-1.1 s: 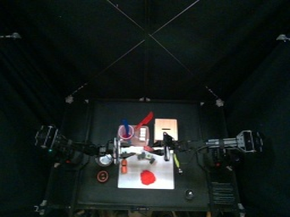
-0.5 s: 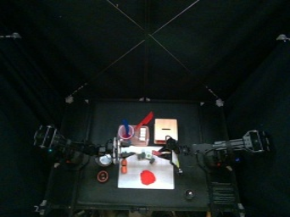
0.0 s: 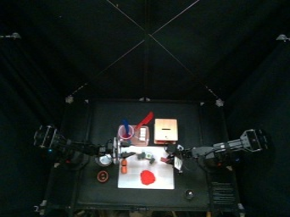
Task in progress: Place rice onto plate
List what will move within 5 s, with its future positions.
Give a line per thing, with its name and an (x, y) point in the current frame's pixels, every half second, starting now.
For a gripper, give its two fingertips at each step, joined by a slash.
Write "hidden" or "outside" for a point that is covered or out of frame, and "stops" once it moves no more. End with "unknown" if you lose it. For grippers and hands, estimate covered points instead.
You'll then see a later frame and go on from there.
white toy rice piece: (135, 149) (135, 149) (135, 149) (136, 150) (138, 151) (138, 151) (139, 151) (139, 150) (139, 150) (140, 148) (140, 140)
robot's left gripper: (133, 146)/(132, 156) (133, 146)/(133, 156) (133, 146)/(133, 156) (133, 146)/(133, 156) (135, 148)/(135, 157) (137, 148)/(137, 157) (138, 146)/(138, 155) (138, 146)/(138, 155) (137, 146)/(138, 155) (134, 144)/(134, 155) (128, 143)/(128, 153)
robot's right gripper: (166, 164)/(167, 159) (167, 166)/(169, 161) (166, 167)/(168, 159) (158, 164)/(159, 155) (147, 152)/(148, 143) (145, 154)/(145, 144) (141, 158)/(141, 148) (140, 158)/(140, 148) (140, 157)/(140, 148) (140, 156)/(140, 148) (138, 145)/(141, 138)

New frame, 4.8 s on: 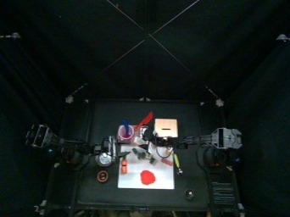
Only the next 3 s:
white toy rice piece: (141, 143) (137, 136) (138, 134) stops
robot's right gripper: (139, 148)/(141, 140) (137, 142)/(140, 136) (136, 140)/(139, 134) (137, 138)/(141, 132) (137, 137)/(142, 132) (136, 137)/(142, 131) (136, 137)/(141, 129)

